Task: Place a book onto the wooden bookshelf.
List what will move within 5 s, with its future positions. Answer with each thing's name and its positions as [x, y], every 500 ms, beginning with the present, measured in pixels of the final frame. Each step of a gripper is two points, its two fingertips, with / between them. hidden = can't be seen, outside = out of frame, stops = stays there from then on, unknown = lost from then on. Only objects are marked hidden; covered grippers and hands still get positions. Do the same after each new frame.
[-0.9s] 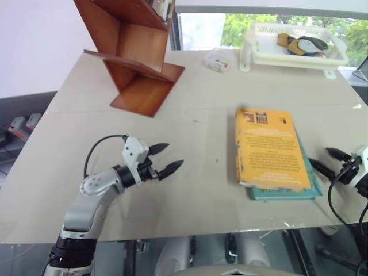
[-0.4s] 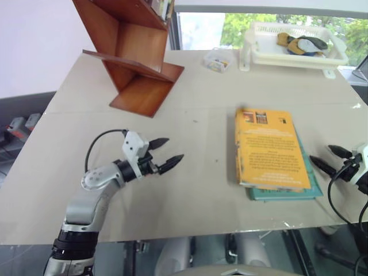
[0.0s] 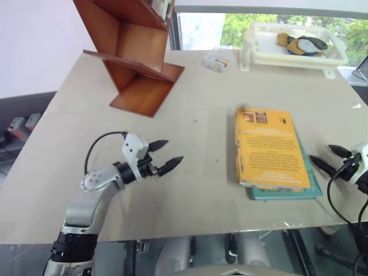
yellow book: [269, 148] [269, 148] [269, 148] [256, 150] [240, 153] [231, 155] [231, 156] [229, 157] stops
teal book: [277, 159] [277, 159] [277, 159] [264, 159] [248, 160] [242, 162] stops
left gripper: [168, 141]/[183, 156] [168, 143]/[181, 162] [158, 144]/[156, 177] [160, 144]/[160, 176] [161, 145]/[163, 176] [161, 147]/[163, 176] [163, 144]/[166, 173] [164, 143]/[166, 172] [163, 144]/[166, 172] [179, 146]/[183, 157] [193, 157]/[198, 153]
right gripper: [328, 145]/[309, 155] [331, 140]/[311, 151] [324, 132]/[302, 143] [305, 131]/[288, 143] [283, 129]/[271, 142] [289, 129]/[274, 142] [305, 148]/[290, 164] [298, 153]/[285, 172] [286, 154]/[274, 175] [311, 161]/[302, 187] [303, 168]/[299, 205]

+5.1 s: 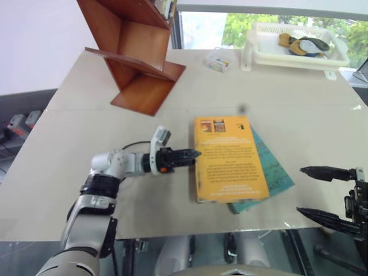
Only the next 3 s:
yellow book: [227, 158] [231, 153] [230, 100] [219, 43] [202, 36] [145, 45] [137, 52]
left gripper: [195, 160]/[201, 154] [204, 159]/[208, 155] [201, 114]/[206, 115] [189, 55]/[193, 62] [171, 30]/[171, 40] [130, 37]/[128, 48] [117, 36]/[112, 50]
right gripper: [300, 170]/[296, 208] [299, 171]/[294, 209] [319, 145]/[319, 176] [343, 123]/[355, 148] [355, 116]/[367, 141] [355, 112]/[367, 137] [354, 118]/[367, 143]

